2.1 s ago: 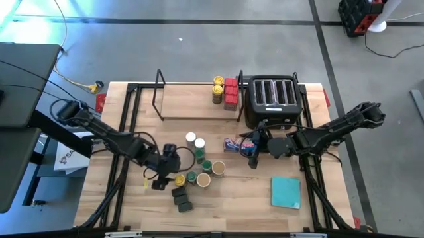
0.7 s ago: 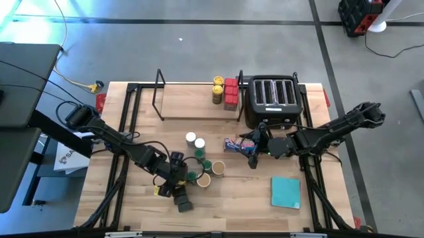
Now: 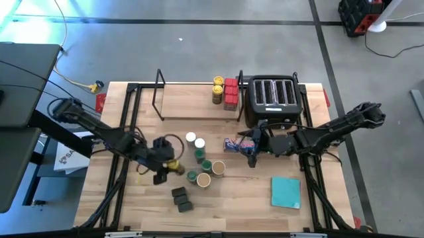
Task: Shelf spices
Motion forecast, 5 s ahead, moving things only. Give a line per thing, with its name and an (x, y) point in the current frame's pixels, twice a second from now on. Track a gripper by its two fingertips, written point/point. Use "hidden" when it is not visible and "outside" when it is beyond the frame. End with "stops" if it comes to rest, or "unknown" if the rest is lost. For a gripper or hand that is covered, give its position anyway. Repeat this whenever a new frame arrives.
yellow-lidded spice jar: (176, 167) (180, 147) (198, 123) (212, 109) (215, 107) stops
robot's left gripper: (175, 158)/(176, 169) (174, 140)/(175, 151) (196, 115)/(196, 126) (213, 101)/(212, 111) (215, 98)/(214, 109) (213, 94)/(213, 106) (207, 93)/(208, 105) (188, 114)/(192, 124) (178, 121)/(182, 131) (180, 126)/(183, 137) (180, 132)/(180, 143)

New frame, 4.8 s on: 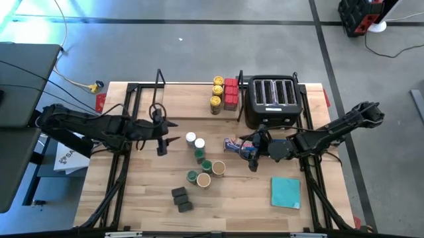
white-lidded spice jar: (191, 140) (191, 140) (193, 140) (198, 139) (199, 139) (197, 141) (198, 143) (199, 143) (200, 140) (199, 123) (197, 105)
white-lidded spice jar: (200, 146) (200, 146) (201, 147) (204, 148) (207, 147) stops
robot's left gripper: (178, 126)/(180, 137) (180, 138)/(180, 150) (189, 136)/(188, 149) (200, 133)/(198, 147) (202, 131)/(200, 144) (198, 129)/(197, 143) (197, 130)/(194, 143) (202, 137)/(198, 149) (202, 139)/(201, 147) (197, 131)/(198, 139) (191, 99)/(197, 104)

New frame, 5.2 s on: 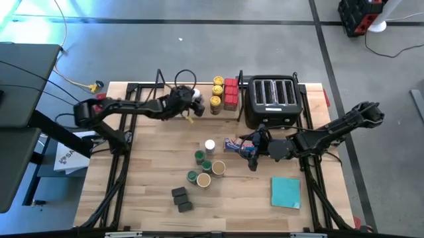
white-lidded spice jar: (197, 97) (198, 96) (198, 95) (198, 95) (197, 95) (199, 94) (201, 92) (202, 91) stops
robot's left gripper: (194, 94)/(201, 98) (196, 92)/(203, 96) (193, 87)/(202, 93) (180, 96)/(188, 103) (194, 102)/(199, 106) (201, 95)/(206, 99) (190, 97)/(194, 100) (196, 95)/(198, 96) (200, 96)/(202, 97) (203, 91)/(205, 92) (192, 91)/(194, 92)

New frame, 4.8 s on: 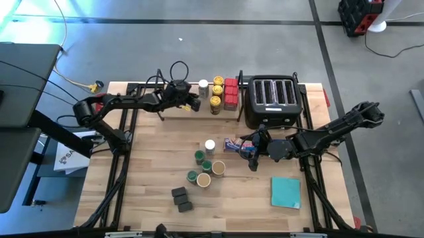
white-lidded spice jar: (209, 147) (209, 147) (209, 147) (209, 147) (209, 147) (210, 147) (206, 140) (200, 131) (199, 132) stops
robot's left gripper: (196, 94)/(198, 96) (195, 87)/(195, 87) (202, 95)/(202, 95) (198, 114)/(198, 114) (187, 121)/(187, 121) (181, 125)/(181, 125) (181, 123)/(181, 123) (180, 121)/(180, 121) (175, 121)/(175, 121) (176, 124)/(176, 124) (175, 129)/(175, 129)
robot's right gripper: (236, 150)/(240, 138) (236, 150)/(240, 138) (236, 150)/(240, 138) (235, 150)/(239, 138) (217, 155)/(213, 143) (211, 152)/(206, 141) (206, 148)/(203, 140) (197, 126)/(199, 118) (202, 138)/(201, 130) (194, 141)/(193, 132) (208, 139)/(206, 129)

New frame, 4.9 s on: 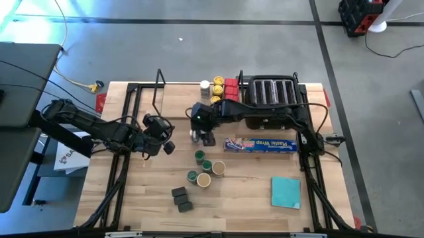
white-lidded spice jar: (196, 134) (200, 135) (205, 135) (205, 136) (205, 136) (204, 130) (202, 124) (201, 117) (202, 104) (203, 99) (204, 97)
robot's left gripper: (174, 127)/(175, 127) (182, 135)/(182, 135) (200, 144)/(200, 144) (204, 135)/(205, 139) (203, 124)/(202, 137) (208, 125)/(207, 138) (206, 126)/(207, 134) (200, 109)/(203, 116) (200, 96)/(205, 102) (201, 91)/(206, 97) (200, 88)/(206, 94)
robot's right gripper: (199, 138)/(197, 128) (236, 142)/(237, 130) (247, 140)/(250, 129) stops

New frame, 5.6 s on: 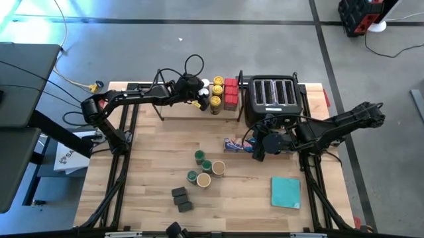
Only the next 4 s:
green-lidded spice jar: (192, 178) (192, 178) (192, 178) (193, 177) (193, 174) (187, 165) (180, 155) stops
robot's left gripper: (202, 87)/(209, 94) (192, 91)/(198, 99) (188, 150)/(188, 161) (191, 171)/(192, 182) (194, 166)/(195, 178) (180, 146)/(182, 157) (170, 150)/(172, 161) (172, 149)/(175, 162) (179, 145)/(182, 158)
robot's right gripper: (245, 140)/(249, 129) (242, 141)/(246, 130) (239, 143)/(243, 132) stops

